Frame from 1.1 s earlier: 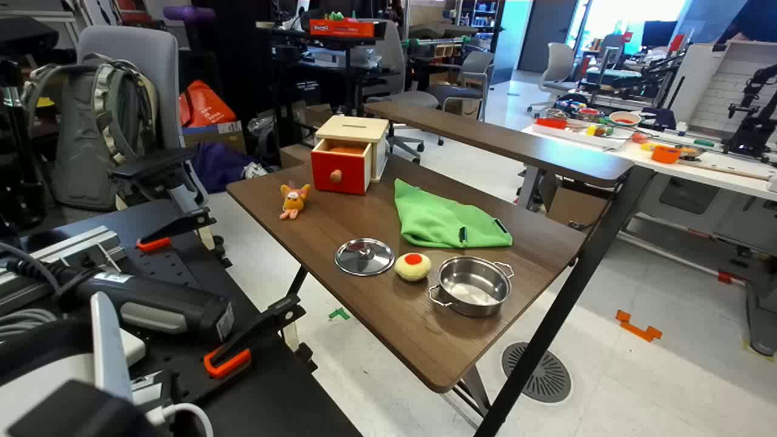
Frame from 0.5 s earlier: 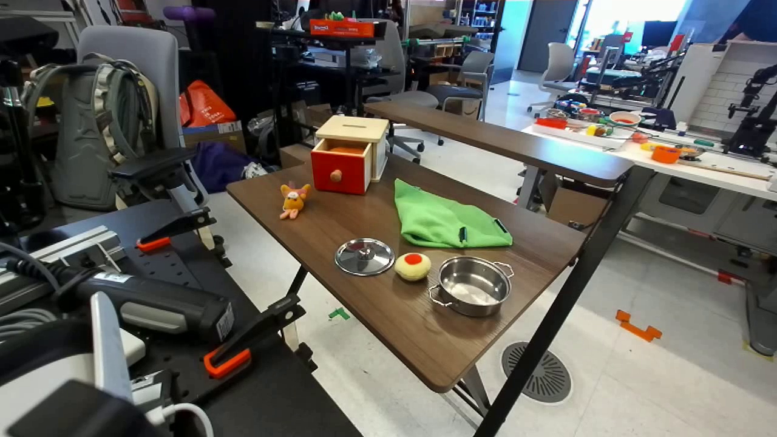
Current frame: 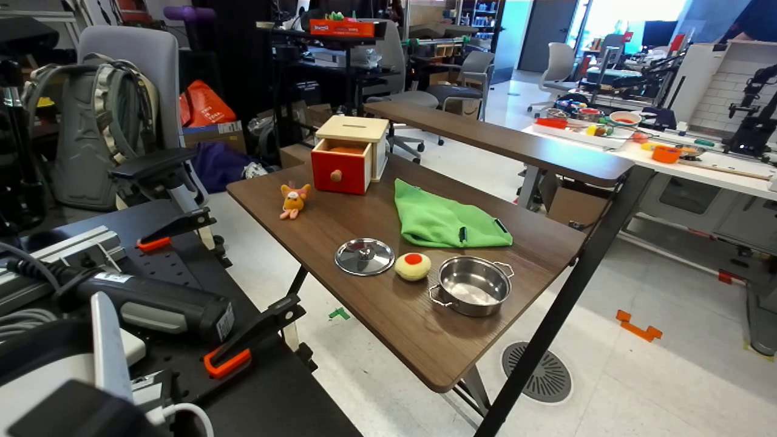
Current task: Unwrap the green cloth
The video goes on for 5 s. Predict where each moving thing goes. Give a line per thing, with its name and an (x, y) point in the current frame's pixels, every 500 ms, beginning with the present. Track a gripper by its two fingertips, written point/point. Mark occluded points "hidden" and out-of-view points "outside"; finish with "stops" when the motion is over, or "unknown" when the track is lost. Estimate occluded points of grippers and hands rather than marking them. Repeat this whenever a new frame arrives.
gripper: outside (362, 26)/(340, 24) (417, 94)/(393, 84) (426, 96)/(402, 87) (429, 99)/(404, 90) (465, 125)/(431, 114) (489, 175)/(452, 161) (498, 212)/(459, 198) (498, 228)/(454, 216) stops

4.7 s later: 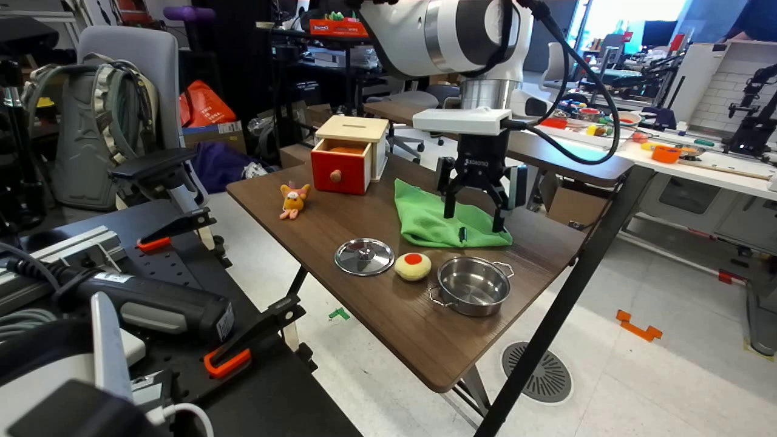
gripper: (496, 232)/(451, 220) (499, 230)/(453, 219) (496, 235)/(451, 225) (482, 241)/(461, 236) (473, 240)/(471, 239) (482, 228)/(480, 228) (476, 209)/(474, 209) (434, 215)/(432, 215) (402, 207)/(400, 208) (382, 212)/(380, 212) (374, 224)/(372, 224)

